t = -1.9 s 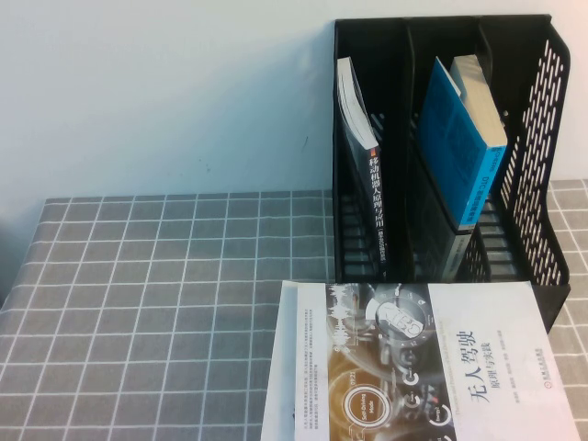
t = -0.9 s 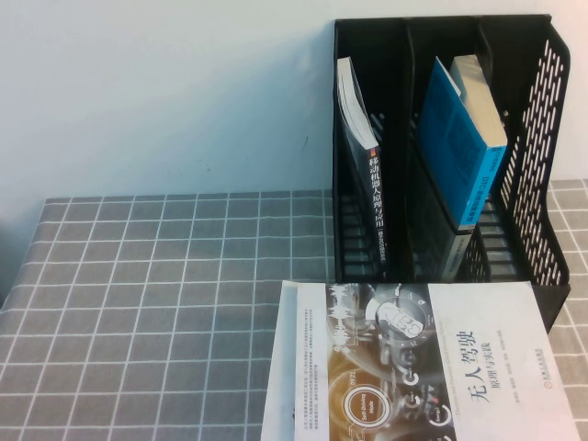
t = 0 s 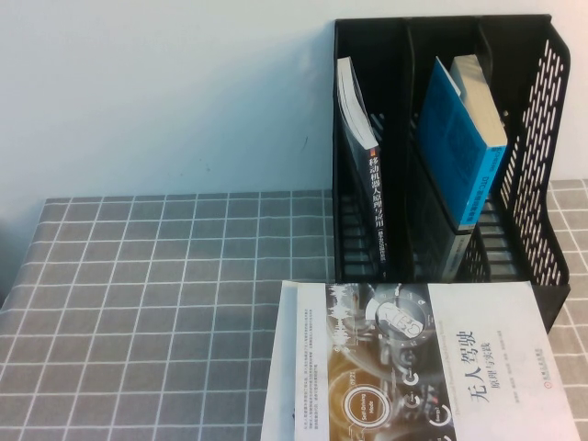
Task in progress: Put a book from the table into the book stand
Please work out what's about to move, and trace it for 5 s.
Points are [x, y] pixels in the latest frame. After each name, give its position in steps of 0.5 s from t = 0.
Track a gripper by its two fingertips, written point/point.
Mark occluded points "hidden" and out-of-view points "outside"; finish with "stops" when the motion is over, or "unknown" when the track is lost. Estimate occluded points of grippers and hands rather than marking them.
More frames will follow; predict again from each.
white and brown self-driving book: [425, 370] [425, 370] [419, 369] [401, 369] [389, 370] [384, 370] [365, 368] [351, 367] [345, 368] [336, 369] [334, 369]
white car suspension book: [407, 378] [407, 378] [407, 378] [391, 378] [383, 378] stops
robot's left gripper: outside [157, 355]/[157, 355] [195, 330]/[195, 330] [202, 336]/[202, 336] [219, 364]/[227, 356] [220, 361]/[228, 353] [209, 332]/[230, 313] [190, 318]/[222, 293] [181, 351]/[201, 321] [224, 364]/[239, 332] [243, 368]/[255, 344]
robot's right gripper: outside outside [550, 377]/[550, 377] [526, 374]/[526, 374] [521, 374]/[521, 374] [521, 369]/[521, 369] [501, 374]/[501, 374] [480, 375]/[480, 375] [479, 375]/[479, 375] [466, 379]/[466, 379] [466, 379]/[466, 379]

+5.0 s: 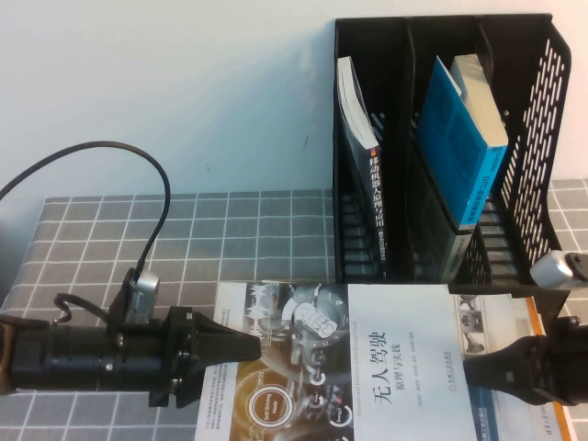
white and brown self-driving book: [334, 369] [321, 373] [376, 271] [431, 169] [473, 114] [494, 127] [472, 151] [479, 130] [484, 158] [492, 184] [489, 185]
white car suspension book: [381, 378] [369, 379] [364, 379] [358, 379] stops
thick blue book: [457, 164] [457, 164] [457, 164] [457, 164] [451, 164] [436, 166] hidden [433, 167] stops
robot's left gripper: [243, 368]/[255, 344] [237, 360]/[244, 347] [213, 245]/[217, 241] [305, 145]/[311, 140] outside [445, 53]/[456, 49] [448, 96]/[458, 93] [445, 64]/[455, 60] [459, 88]/[474, 83] [466, 72]/[476, 68] [468, 7]/[491, 3]
robot's right gripper: [466, 379]/[466, 379] [466, 390]/[466, 390] [497, 364]/[497, 364] [532, 348]/[532, 348] outside outside outside outside outside outside [517, 331]/[517, 331]

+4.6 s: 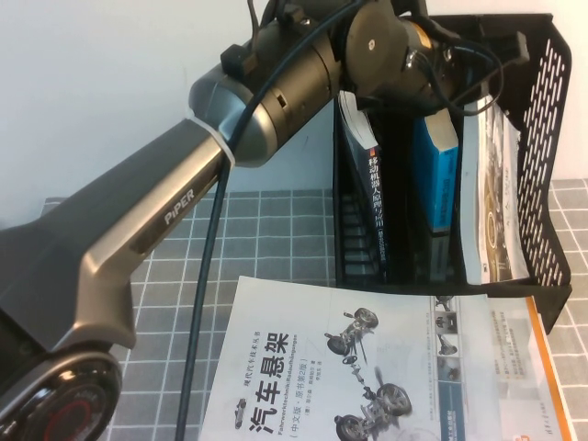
white and brown self-driving book: [492, 184] [489, 185] [496, 177] [509, 166] [505, 170] stops
robot's left gripper: [466, 73]/[478, 67] outside outside outside outside [137, 187]/[137, 187] [109, 259]/[109, 259] [116, 302]/[116, 302] [113, 322]/[113, 322] outside outside
robot's right gripper: outside [484, 339]/[484, 339] [453, 269]/[453, 269] [480, 187]/[480, 187] [507, 315]/[507, 315] outside outside outside stops

